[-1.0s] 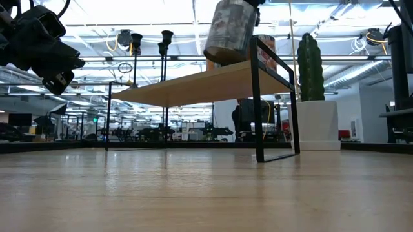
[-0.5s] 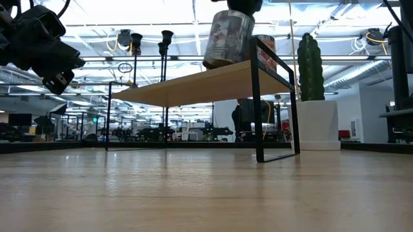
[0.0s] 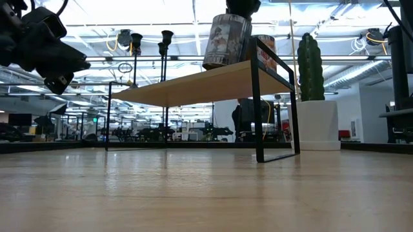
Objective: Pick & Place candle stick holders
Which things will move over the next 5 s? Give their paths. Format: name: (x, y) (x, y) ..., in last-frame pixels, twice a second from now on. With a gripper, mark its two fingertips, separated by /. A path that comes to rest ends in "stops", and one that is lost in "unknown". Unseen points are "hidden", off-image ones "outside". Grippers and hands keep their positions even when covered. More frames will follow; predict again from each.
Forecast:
robot's left gripper: (89, 66)/(85, 58) (90, 66)/(86, 59) (90, 66)/(86, 59) (91, 62)/(87, 55) (93, 49)/(88, 43) (81, 38)/(73, 32) (82, 40)/(74, 36) (74, 39)/(64, 33) (74, 40)/(64, 35) (63, 35)/(52, 29) (64, 34)/(53, 28)
robot's right gripper: (228, 47)/(228, 48) (226, 47)/(226, 48) (216, 41)/(217, 43) (222, 10)/(222, 10) (264, 12)/(264, 12) (302, 10)/(302, 10) (324, 30)/(324, 31) (329, 36)/(329, 36) (327, 49)/(327, 50) (330, 65)/(329, 65) (331, 75)/(331, 76)

